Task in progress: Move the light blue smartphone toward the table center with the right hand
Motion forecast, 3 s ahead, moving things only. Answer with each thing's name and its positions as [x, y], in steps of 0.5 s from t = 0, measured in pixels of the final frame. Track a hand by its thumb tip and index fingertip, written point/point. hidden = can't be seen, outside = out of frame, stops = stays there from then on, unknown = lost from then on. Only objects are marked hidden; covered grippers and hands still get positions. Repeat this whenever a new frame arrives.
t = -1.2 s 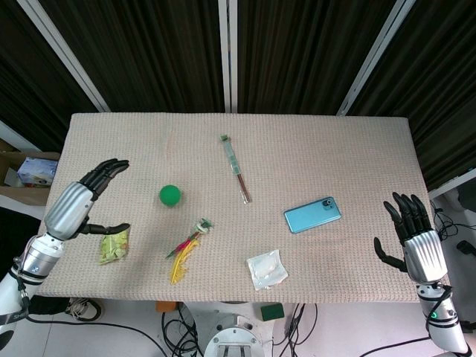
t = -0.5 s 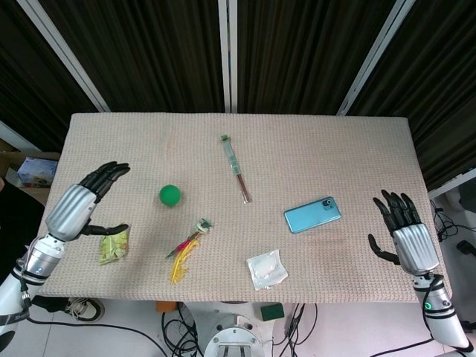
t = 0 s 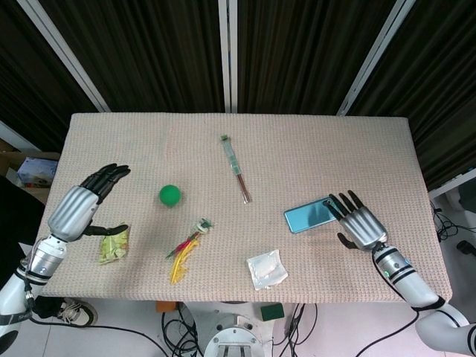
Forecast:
light blue smartphone: [312, 215] [312, 215] [312, 215] [312, 215] [309, 213] [308, 207] [303, 193]
right robot hand: [338, 234]/[325, 203] [323, 233]/[310, 205] [319, 231]/[303, 204] [318, 227]/[302, 204] [314, 225]/[299, 202] [309, 214]/[301, 200] [303, 201]/[290, 174]

